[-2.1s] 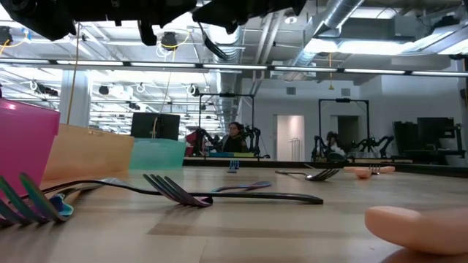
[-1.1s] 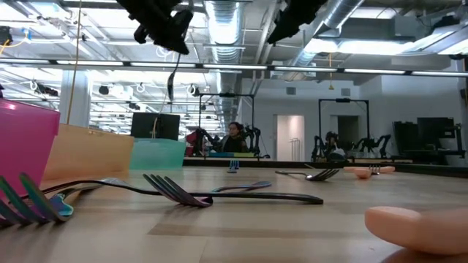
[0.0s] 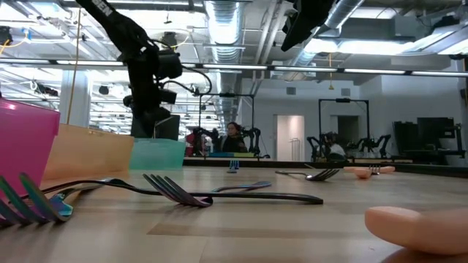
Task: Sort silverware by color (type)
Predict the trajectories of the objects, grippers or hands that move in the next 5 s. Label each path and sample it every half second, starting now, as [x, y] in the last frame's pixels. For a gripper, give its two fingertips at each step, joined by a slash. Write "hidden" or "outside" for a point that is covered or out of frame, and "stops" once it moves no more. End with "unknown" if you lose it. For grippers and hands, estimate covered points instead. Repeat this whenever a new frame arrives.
robot's left gripper: [149, 136]/[149, 136] [143, 138]/[143, 138] [138, 142]/[138, 142] [136, 158]/[136, 158] [135, 160]/[135, 161] [135, 160]/[134, 162] [144, 135]/[145, 137] [186, 44]/[187, 36] outside outside outside
robot's right gripper: [289, 42]/[284, 49] [289, 42]/[284, 49] [289, 42]/[284, 49] [290, 43]/[285, 50] [291, 43]/[285, 50] [295, 45]/[289, 52] [301, 47]/[295, 54] [351, 12]/[342, 25] [427, 38]/[412, 55] outside/[450, 95] outside/[453, 139]

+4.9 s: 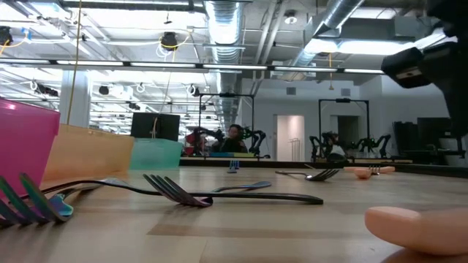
robot's right gripper: outside/[459, 139] outside/[440, 146] outside/[451, 167] outside/[458, 168] outside/[462, 169] outside [455, 197]/[453, 197] [307, 36]/[307, 36] outside [241, 7]/[241, 7] [217, 3]/[217, 4]

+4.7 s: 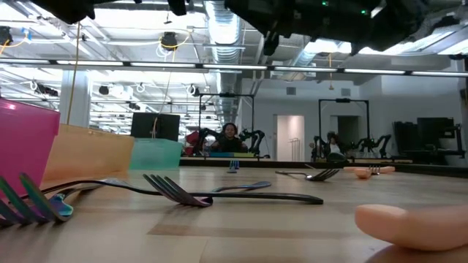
iridescent fork: hidden hidden hidden hidden hidden hidden hidden hidden [229, 2] [229, 6] [210, 7]
robot's right gripper: [225, 5]/[225, 5] outside outside outside [223, 9]/[223, 9] [224, 7]/[224, 7] [224, 7]/[224, 8] [224, 11]/[224, 12] [224, 12]/[224, 13] [224, 9]/[223, 19] [234, 52]/[232, 64]

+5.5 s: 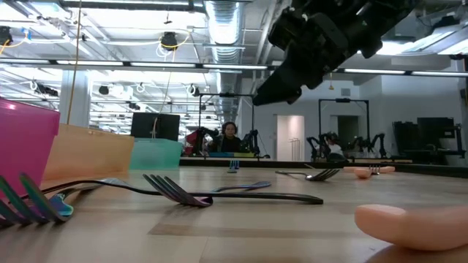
robot's left gripper: outside outside outside outside outside outside outside outside outside outside [187, 7]/outside
robot's right gripper: [259, 94]/[255, 103] [261, 94]/[257, 103] [262, 94]/[257, 103] [262, 94]/[257, 103] [261, 94]/[257, 104] [262, 95]/[257, 104] [263, 95]/[258, 104] [263, 94]/[258, 104] [263, 94]/[258, 104] [280, 122]/[276, 128] [335, 158]/[325, 157]

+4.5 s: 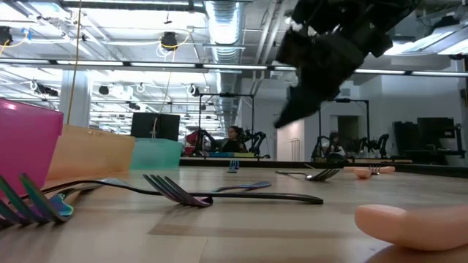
peach-handled fork: [367, 172] [367, 172] [367, 172] [368, 173] [369, 173] [351, 162] [301, 84] [254, 7] [241, 18] stops
robot's left gripper: outside [187, 7]/outside [186, 11]/[175, 0] [186, 17]/[180, 2] [186, 13]/outside [187, 15]/[182, 1] outside outside [237, 15]/[239, 4] [237, 15]/[239, 4] [238, 5]/outside
robot's right gripper: [280, 122]/[276, 128] [335, 158]/[325, 157] [361, 157]/[345, 153] [372, 164]/[355, 160] [382, 179]/[365, 175] [374, 179]/[369, 177] [276, 61]/[275, 63] outside outside outside outside

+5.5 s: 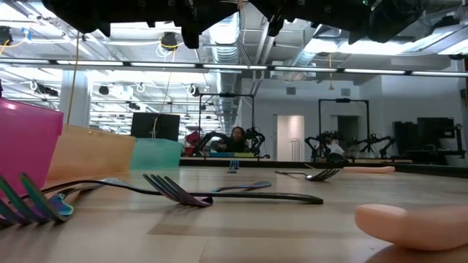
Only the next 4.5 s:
peach-handled fork: [241, 16] [241, 16] [241, 18] [240, 19] [239, 23] [229, 35] [162, 56] [92, 75] [59, 108] [70, 125]
robot's left gripper: [239, 6]/outside [238, 12]/outside [238, 21]/[241, 1] [244, 17]/outside [245, 14]/[246, 12] [234, 30]/[234, 29] [168, 57]/[169, 55] [104, 79]/[105, 79] [59, 118]/[62, 117] [76, 136]/[79, 135]
robot's right gripper: outside outside outside outside outside outside [283, 11]/[281, 20] [290, 57]/[288, 63] [285, 86]/[283, 91] [276, 82]/[274, 87]

